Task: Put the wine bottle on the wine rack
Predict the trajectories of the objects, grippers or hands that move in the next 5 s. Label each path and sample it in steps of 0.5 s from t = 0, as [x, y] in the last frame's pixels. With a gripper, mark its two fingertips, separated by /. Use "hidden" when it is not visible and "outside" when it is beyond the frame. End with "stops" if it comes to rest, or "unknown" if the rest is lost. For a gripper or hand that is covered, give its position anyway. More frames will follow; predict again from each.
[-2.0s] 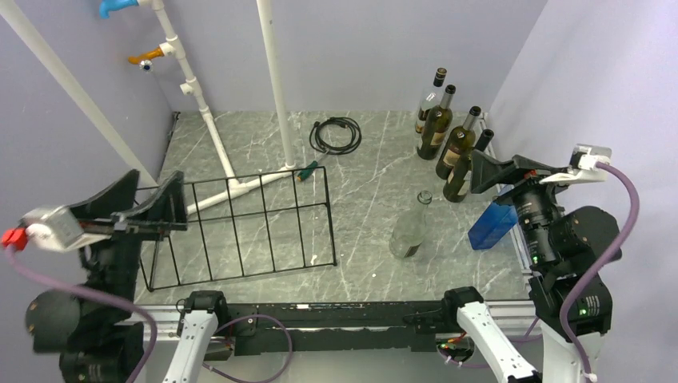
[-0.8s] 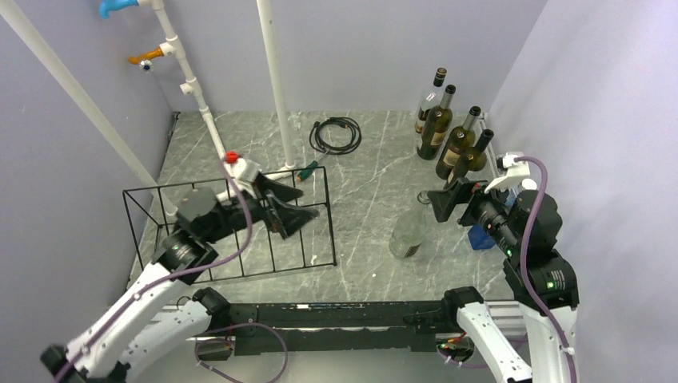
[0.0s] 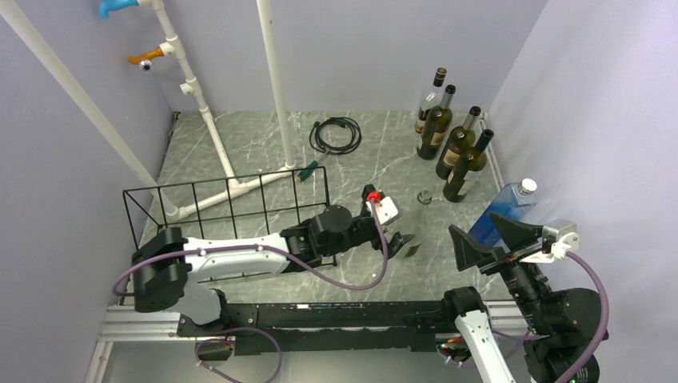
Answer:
clear glass bottle: [410, 229] [410, 229] [409, 230] [403, 226] [398, 223] [359, 218] [318, 216] [314, 221] stops
robot's left gripper: [395, 204]/[413, 235] [416, 193]/[438, 221] [418, 195]/[436, 215] [424, 198]/[433, 208] [407, 198]/[417, 207] [365, 177]/[377, 185] [311, 180]/[323, 183] [308, 190]/[320, 191] [313, 184]/[325, 185] [302, 186]/[322, 188] [290, 182]/[324, 184]
robot's right gripper: [452, 223]/[489, 210] [468, 231]/[507, 218] [475, 234]/[514, 223] [479, 234]/[519, 225] [472, 232]/[510, 223] [462, 226]/[498, 218] [454, 222]/[489, 215] [446, 219]/[480, 212] [440, 215]/[473, 209] [440, 213]/[472, 207] [438, 211]/[469, 205]

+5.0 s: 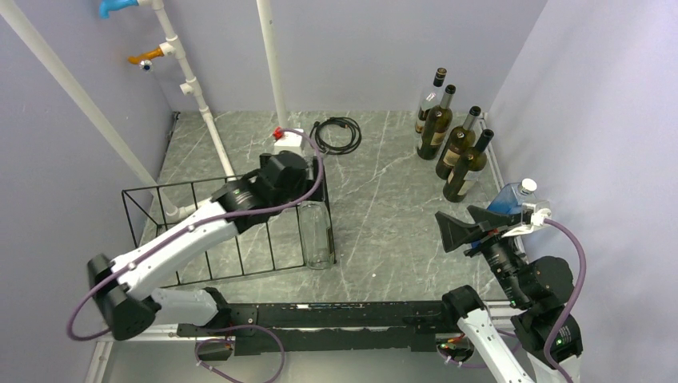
blue square bottle: [501, 216] [501, 216] [501, 216] [501, 216] [501, 216] [501, 216] [501, 216] [501, 216] [494, 217] [457, 210] [423, 194]
robot's left gripper: [288, 181]/[321, 183] [234, 180]/[267, 182] [223, 134]/[265, 146] [243, 154]/[279, 174] [243, 155]/[279, 176] [242, 155]/[278, 176] [243, 156]/[279, 177] [248, 156]/[282, 177] [248, 157]/[283, 178] [249, 158]/[283, 177] [283, 153]/[309, 178]
robot's right gripper: [438, 211]/[469, 205] [423, 203]/[450, 199] [421, 180]/[453, 182] [474, 152]/[516, 165] [519, 163]/[554, 189] [509, 177]/[539, 203] [505, 190]/[531, 216] [506, 196]/[526, 219] [501, 201]/[519, 219] [456, 194]/[477, 204] [427, 171]/[443, 175]

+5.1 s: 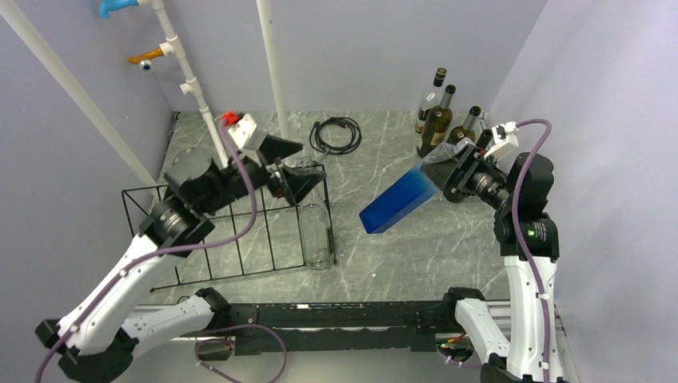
blue square bottle: [414, 189] [387, 205] [366, 217] [357, 221] [348, 225] [340, 222] [323, 212] [296, 196] [278, 192] [277, 201] [280, 209]
robot's left gripper: [303, 147]/[325, 172] [346, 165]/[365, 191] [363, 191]/[383, 219] [356, 192]/[379, 216] [356, 193]/[376, 217] [353, 192]/[370, 211] [326, 182]/[345, 200] [293, 176]/[314, 190] [263, 176]/[288, 180] [261, 184]/[285, 182] [266, 195]/[289, 193]
robot's right gripper: [424, 166]/[438, 169] [409, 163]/[419, 168] [381, 188]/[393, 194] [369, 189]/[381, 195] [357, 192]/[371, 198] [354, 188]/[366, 193] [341, 170]/[355, 174] [351, 148]/[366, 151] [360, 145]/[377, 148] [359, 147]/[378, 152] [359, 151]/[379, 156]

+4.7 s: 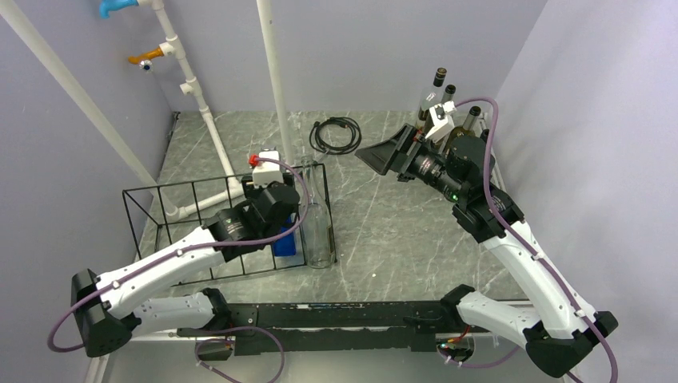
robot's left gripper: [265, 190]/[288, 188] [266, 199]/[287, 195] [267, 197]/[288, 191] [263, 194]/[294, 184] [258, 166]/[290, 163] [299, 169]/[329, 184] [303, 171]/[334, 191] stops
robot's right gripper: [358, 150]/[378, 155] [360, 153]/[380, 159] [361, 153]/[382, 159] [364, 156]/[388, 162] [374, 161]/[402, 168] [380, 168]/[411, 176] [408, 169]/[441, 179] [467, 151]/[506, 163] [469, 137]/[503, 150] [474, 132]/[502, 143] [472, 144]/[481, 147]

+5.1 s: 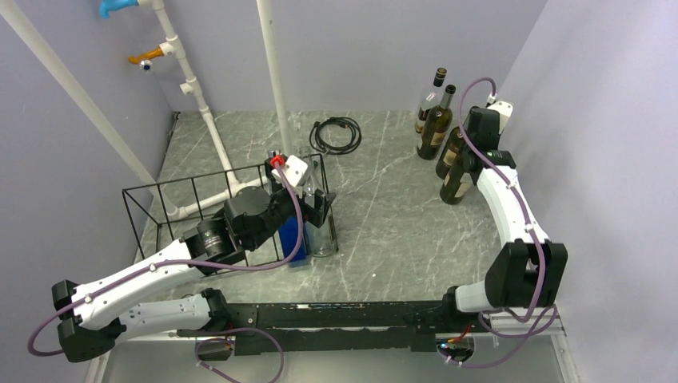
dark green wine bottle: [463, 172] [430, 189] [382, 212] [358, 225] [350, 229] [340, 224] [325, 214] [300, 202] [260, 190] [253, 193] [246, 197]
robot's left gripper: [304, 173]/[335, 194] [305, 173]/[335, 194] [339, 187]/[362, 214] [353, 201]/[372, 229] [354, 205]/[374, 231] [348, 202]/[367, 223] [328, 194]/[349, 214] [297, 181]/[324, 194] [245, 172]/[277, 169] [229, 178]/[257, 169] [228, 189]/[254, 180]
robot's right gripper: [471, 146]/[480, 150] [447, 164]/[457, 166] [393, 176]/[399, 176] [367, 190]/[373, 188] [359, 192]/[364, 190] [354, 186]/[359, 184] [350, 176]/[370, 173] [384, 162]/[407, 161] [378, 163]/[403, 164] [380, 165]/[405, 166] [386, 170]/[411, 171]

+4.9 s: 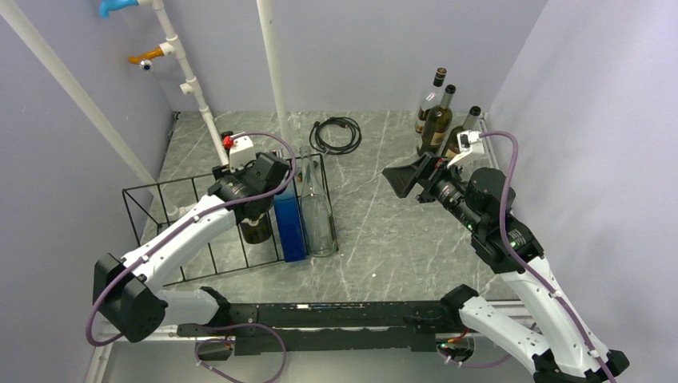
dark green wine bottle: [246, 196] [246, 207] [250, 222] stops
robot's left gripper: [228, 188]/[254, 178] [228, 201]/[254, 192] [234, 214]/[259, 205] [236, 213]/[261, 206] [228, 214]/[259, 202] [220, 200]/[252, 184] [248, 141]/[284, 144] [277, 156]/[309, 177] [278, 155]/[310, 175] [279, 155]/[310, 173] [274, 153]/[306, 170]
robot's right gripper: [386, 169]/[410, 170] [386, 171]/[412, 172] [386, 171]/[412, 172] [388, 173]/[414, 173] [389, 175]/[414, 174] [385, 173]/[411, 174] [379, 174]/[407, 176] [382, 167]/[413, 169] [416, 149]/[452, 154] [466, 123]/[503, 136] [468, 114]/[502, 124]

